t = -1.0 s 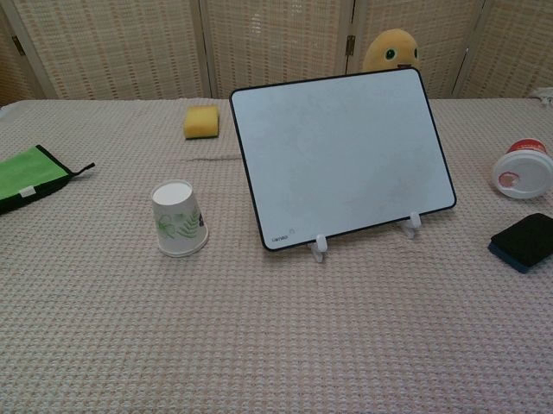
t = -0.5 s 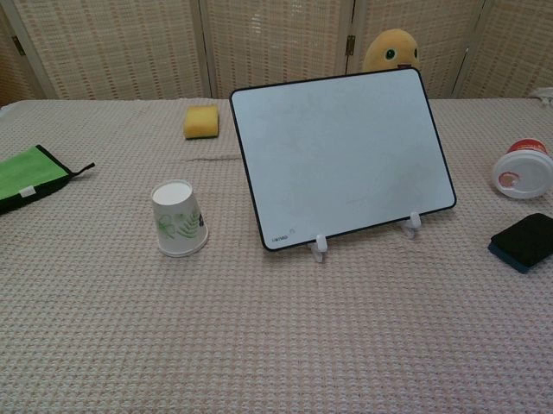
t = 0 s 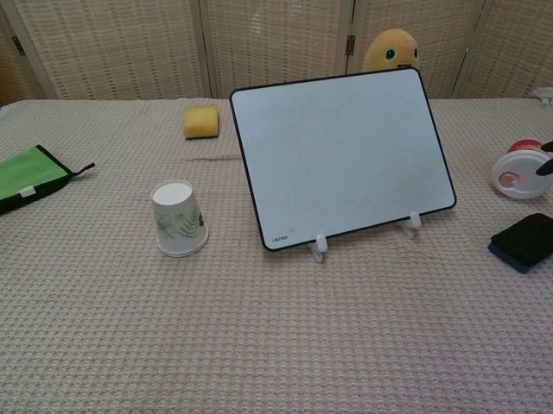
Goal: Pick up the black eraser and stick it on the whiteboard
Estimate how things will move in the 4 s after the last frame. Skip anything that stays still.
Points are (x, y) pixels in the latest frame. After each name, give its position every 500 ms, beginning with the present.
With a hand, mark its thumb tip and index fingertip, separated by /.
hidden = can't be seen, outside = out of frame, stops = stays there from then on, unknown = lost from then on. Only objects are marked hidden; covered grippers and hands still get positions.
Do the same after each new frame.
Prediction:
black eraser with blue base: (527, 241) (527, 241) (530, 243) (513, 210) (437, 141) (409, 133) (396, 135) stops
five-fingered robot hand: (551, 231)/(537, 173) (551, 250)/(527, 204) (551, 257)/(519, 223) (531, 222)/(508, 187) (450, 161)/(438, 118) (420, 150)/(410, 108) (410, 152)/(392, 88) (472, 174)/(446, 93) (551, 204)/(516, 126)

